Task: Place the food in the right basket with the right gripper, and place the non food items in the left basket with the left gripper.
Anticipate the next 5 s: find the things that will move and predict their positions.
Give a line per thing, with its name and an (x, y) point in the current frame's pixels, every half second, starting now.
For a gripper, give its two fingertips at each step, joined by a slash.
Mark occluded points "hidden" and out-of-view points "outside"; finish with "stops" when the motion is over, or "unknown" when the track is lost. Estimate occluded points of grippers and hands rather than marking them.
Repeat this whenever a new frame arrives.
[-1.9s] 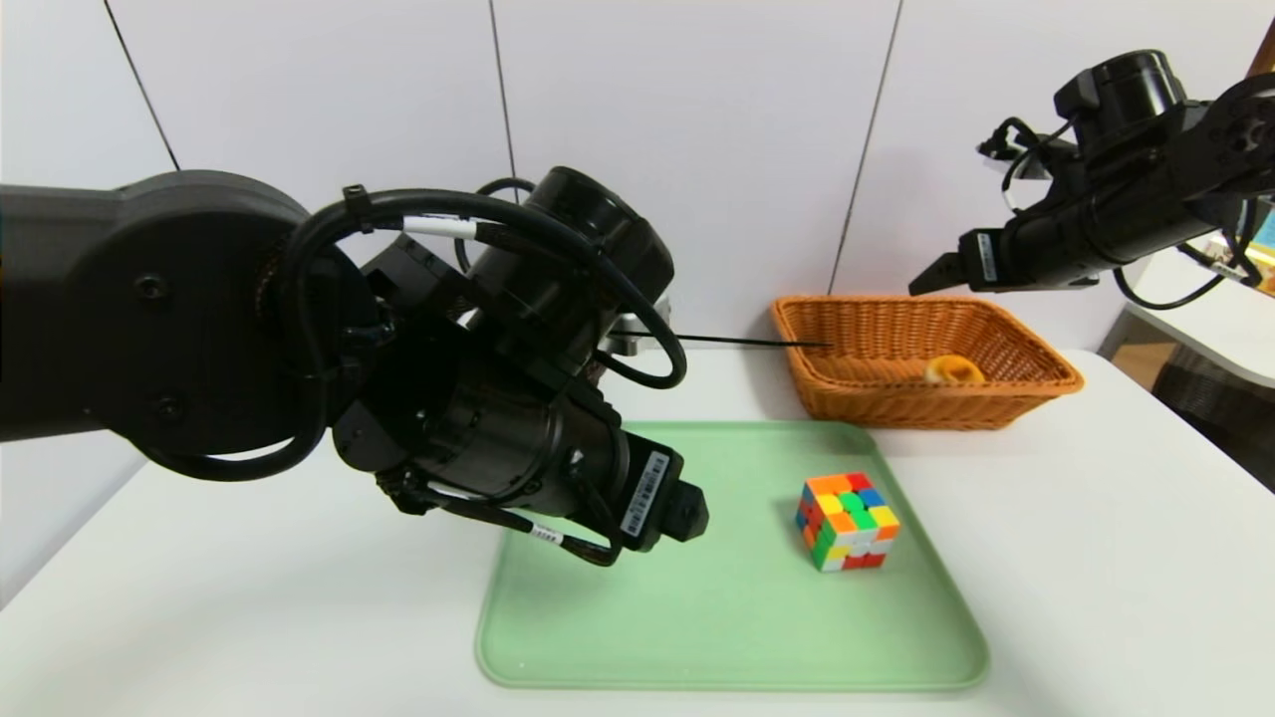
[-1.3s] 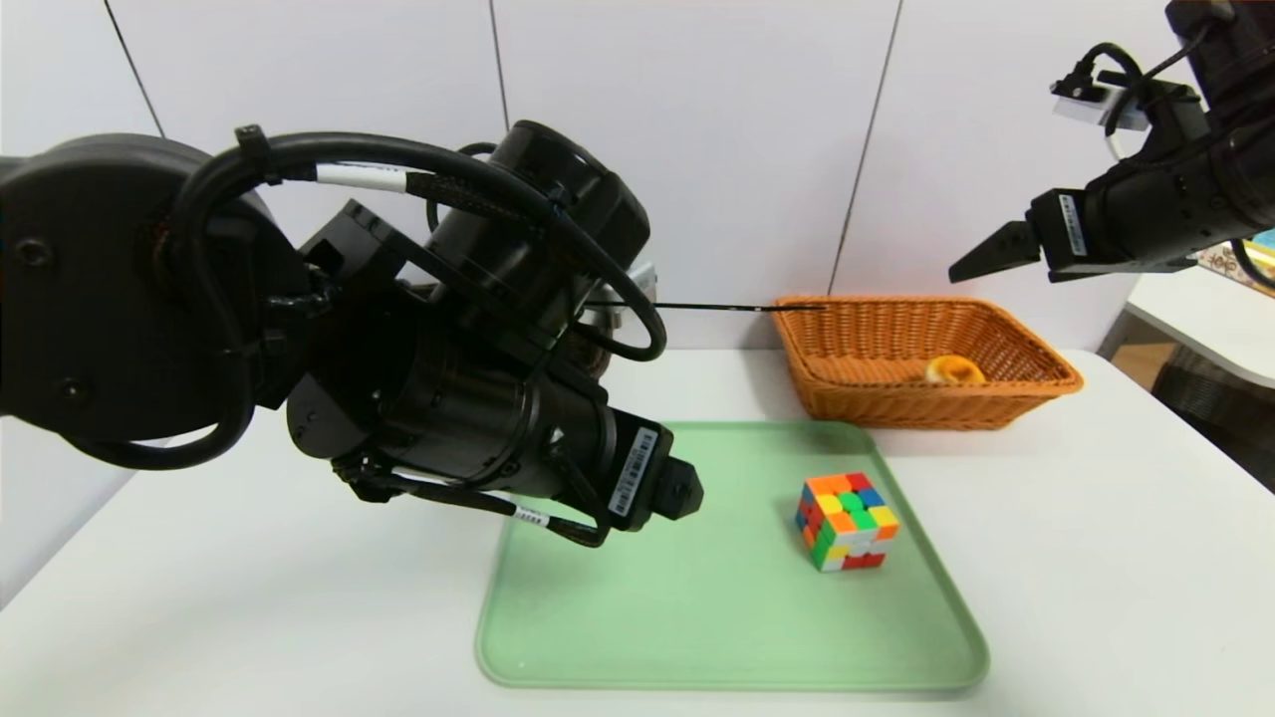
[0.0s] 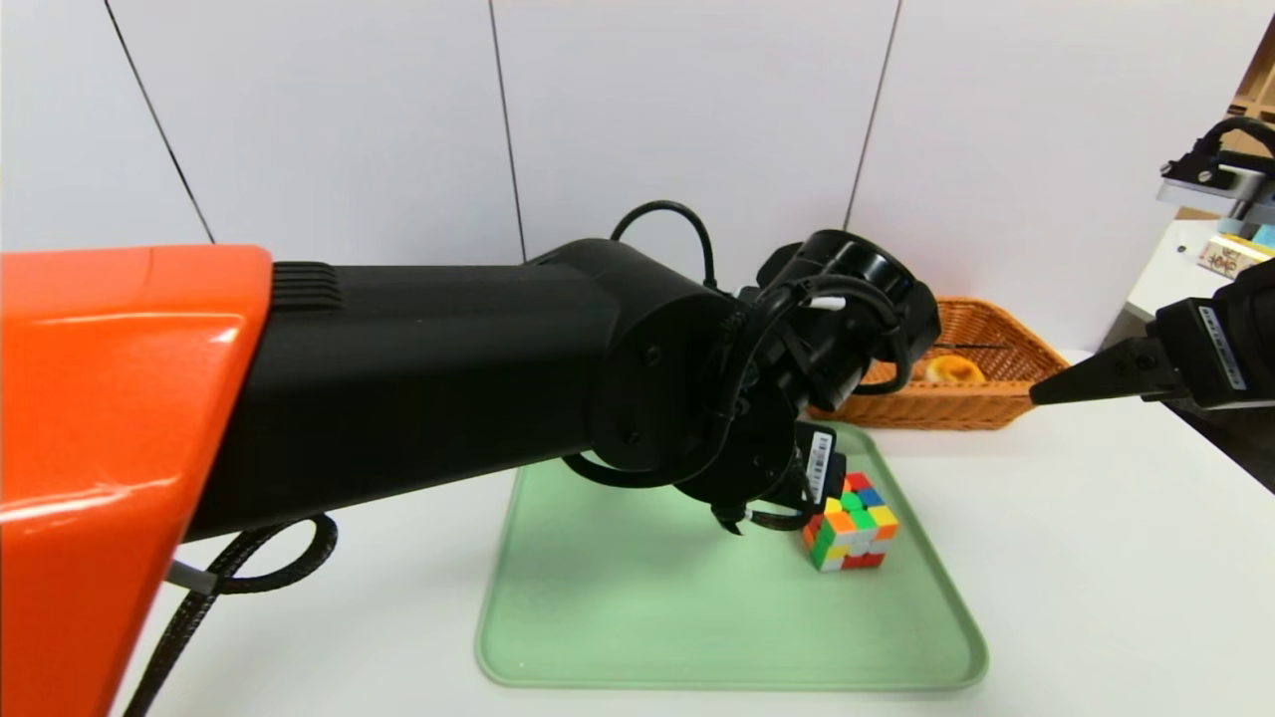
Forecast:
robot's left gripper: (691, 441)/(809, 470) (693, 456)/(807, 483) (708, 464)/(827, 494) (737, 488)/(864, 523) (742, 489)/(863, 533) (770, 498)/(898, 560) (790, 519)/(893, 604) (807, 477)/(878, 568) (818, 469)/(883, 556) (809, 482)/(870, 565) (821, 499)/(853, 544)
robot's right gripper: (1044, 401)/(1145, 394) (1044, 403)/(1145, 397) (1050, 410)/(1152, 404) (1047, 415)/(1149, 409) (1051, 425)/(1154, 418) (1061, 438)/(1165, 430) (1060, 448)/(1163, 439) (1074, 463)/(1178, 454) (1076, 471)/(1180, 460) (1074, 477)/(1178, 466) (1074, 481)/(1177, 470)

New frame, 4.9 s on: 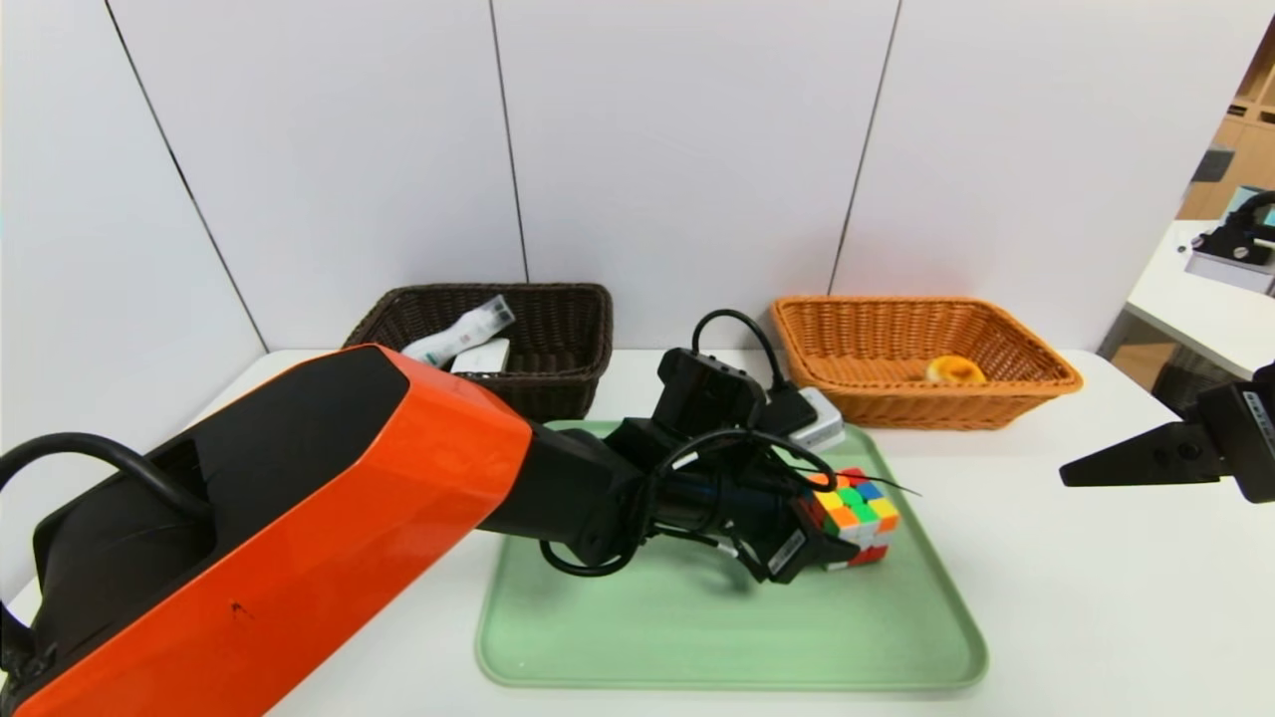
multicolored puzzle cube: (849, 518) (834, 479) (755, 400) (619, 294) (528, 289) (532, 329) (528, 368) stops
robot's left gripper: (820, 498)/(854, 545) (811, 471)/(845, 512) (728, 389)/(763, 422) (593, 284)/(625, 303) (510, 288)/(540, 300) (509, 324)/(542, 335) (498, 308)/(548, 320) (430, 278)/(500, 277) (257, 333)/(360, 341) (44, 439)/(177, 448) outside/(32, 620)
robot's right gripper: (1074, 481)/(1177, 470) (1074, 481)/(1177, 470) (1060, 468)/(1162, 458) (1040, 462)/(1137, 453) (1040, 462)/(1137, 453) (1045, 460)/(1142, 451) (1053, 462)/(1150, 452) (1103, 455)/(1200, 442) (1260, 500)/outside outside outside

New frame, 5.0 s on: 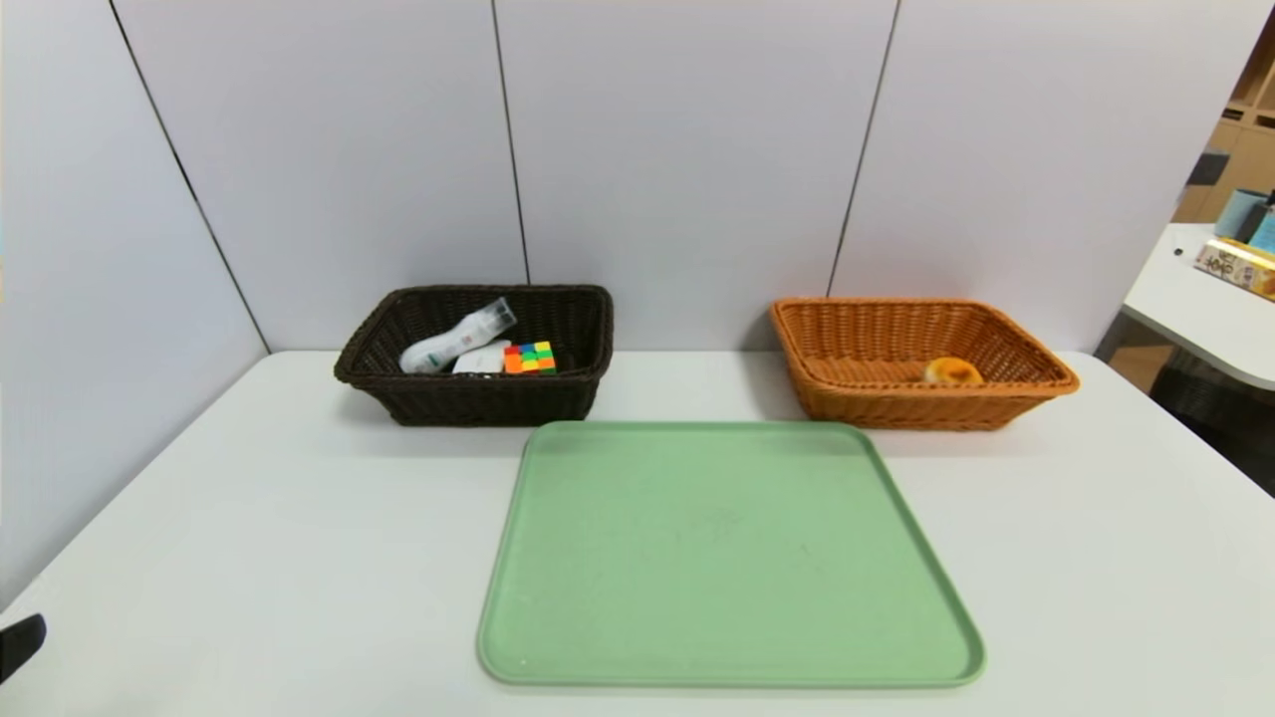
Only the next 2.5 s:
robot's left gripper: outside/(32, 620) outside outside outside outside outside

